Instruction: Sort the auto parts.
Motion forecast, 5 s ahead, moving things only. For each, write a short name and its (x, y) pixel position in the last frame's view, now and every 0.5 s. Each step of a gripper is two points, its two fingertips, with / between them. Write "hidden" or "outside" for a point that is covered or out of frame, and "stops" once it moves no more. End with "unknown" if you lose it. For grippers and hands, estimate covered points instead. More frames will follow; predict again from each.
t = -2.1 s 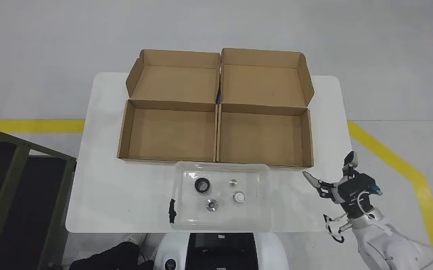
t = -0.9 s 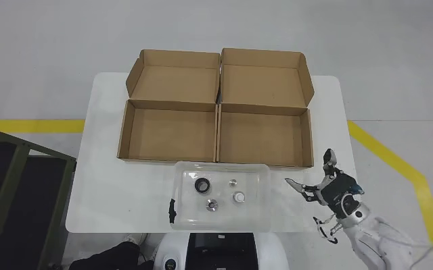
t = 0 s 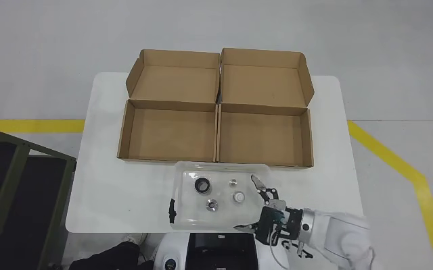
white spray bottle: (238, 197) (238, 197) (238, 197) (238, 197) (239, 195) (234, 192) (234, 165) (254, 140) (263, 136) (249, 139) (235, 142)
robot's right gripper: (235, 230)/(249, 177) (232, 226)/(244, 178) (232, 223)/(242, 178) (232, 209)/(238, 184) (233, 201)/(237, 187) (227, 198)/(232, 182) (226, 168)/(234, 154) (250, 144)/(260, 130) (259, 140)/(269, 123) (234, 152)/(243, 137) (224, 153)/(233, 141)

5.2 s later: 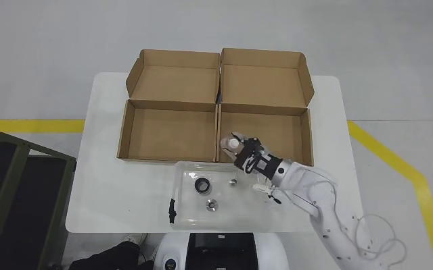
white spray bottle: (229, 144) (233, 136) stops
robot's right gripper: (223, 147)/(231, 135) (226, 139)/(233, 128) (224, 138)/(231, 128) (220, 146)/(244, 113) (218, 170)/(241, 124) (219, 224)/(228, 170) (227, 218)/(236, 171) (228, 209)/(236, 172) (228, 201)/(234, 175) (228, 192)/(233, 173) (227, 184)/(229, 178)

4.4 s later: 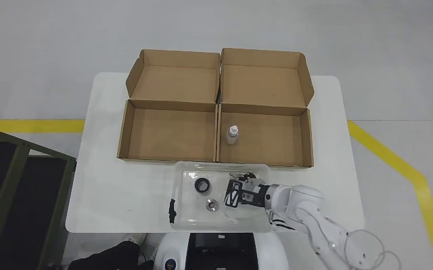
small yellowish bottle with silver cap: (233, 183) (229, 178) (226, 173) (228, 162) (249, 131) (260, 122) (254, 132) (256, 143) (251, 142) (248, 140) hidden
robot's right gripper: (228, 192)/(233, 173) (229, 184)/(230, 179) (222, 181)/(224, 175) (222, 164)/(226, 156) (245, 135)/(250, 126) (262, 125)/(267, 116) (242, 137)/(247, 130) (251, 145)/(255, 140) (247, 143)/(251, 138) (244, 139)/(246, 135) (242, 142)/(246, 135)

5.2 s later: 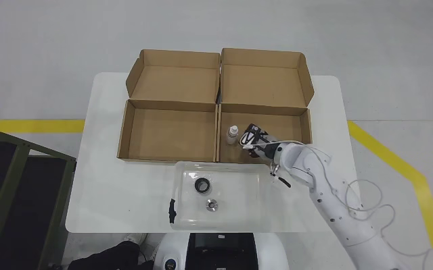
silver flanged metal part: (212, 205) (212, 205) (212, 205) (212, 205) (212, 205) (212, 205) (212, 205) (212, 205) (211, 203) (207, 196) (203, 189)
robot's right gripper: (240, 144)/(247, 132) (238, 141)/(251, 123) (236, 174)/(259, 131) (222, 217)/(238, 166) (217, 224)/(226, 175) (215, 217)/(220, 181) (217, 217)/(219, 191) (212, 218)/(213, 195) (210, 213)/(210, 197) (206, 210)/(207, 196) (198, 196)/(201, 180)

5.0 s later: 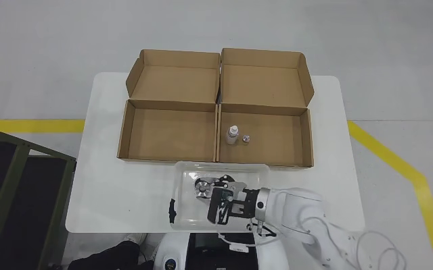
silver flanged metal part: (203, 189) (198, 170) (200, 159) (203, 153) (191, 151) (180, 149) hidden hidden hidden hidden hidden
robot's right gripper: (198, 196)/(201, 180) (190, 176)/(197, 158) (191, 167)/(199, 147) (196, 162)/(203, 143) (186, 168)/(191, 152) (175, 160)/(179, 145) (167, 151)/(171, 137) (161, 152)/(164, 139) (162, 150)/(166, 138) (167, 144)/(169, 136) (154, 154)/(166, 114)

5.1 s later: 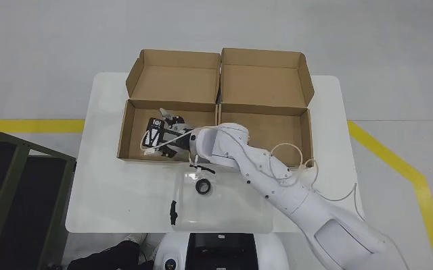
black cylindrical sleeve: (203, 187) (203, 187) hidden (203, 187) (203, 187) (203, 187) (203, 187) (201, 187) (200, 184) (200, 175) (212, 149)
robot's right gripper: (150, 157)/(163, 112) (160, 186)/(169, 133) (190, 207)/(197, 153) (205, 225)/(209, 174) (206, 223)/(211, 176) (203, 213)/(208, 170) (199, 205)/(203, 172) (197, 197)/(200, 177) (194, 195)/(199, 173) (193, 187)/(200, 162) (202, 162)/(214, 132)

